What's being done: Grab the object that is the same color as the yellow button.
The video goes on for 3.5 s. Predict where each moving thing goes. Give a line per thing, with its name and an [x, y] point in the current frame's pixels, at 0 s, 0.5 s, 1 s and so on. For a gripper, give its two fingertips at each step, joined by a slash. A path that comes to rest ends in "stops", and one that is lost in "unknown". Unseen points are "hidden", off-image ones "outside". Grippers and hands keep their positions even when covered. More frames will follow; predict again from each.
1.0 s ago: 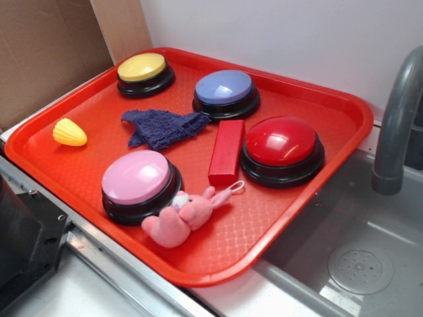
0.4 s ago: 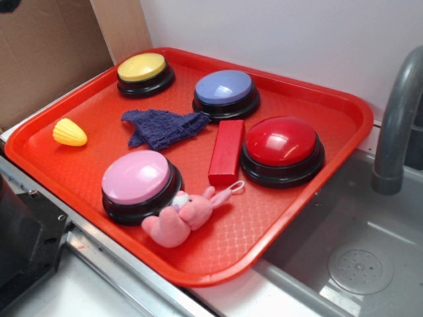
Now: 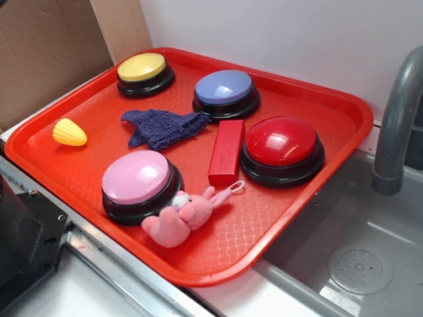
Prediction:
yellow toy corn: [69, 133] [69, 133] [69, 133] [69, 133] [67, 124] [62, 102] [56, 79] [52, 61]
robot's right gripper: outside [31, 49]/[19, 85] [65, 77]/[44, 111] [72, 106]/[45, 136] [80, 120]/[56, 151] [83, 130]/[65, 155] [62, 106]/[58, 131] [29, 64]/[52, 84]

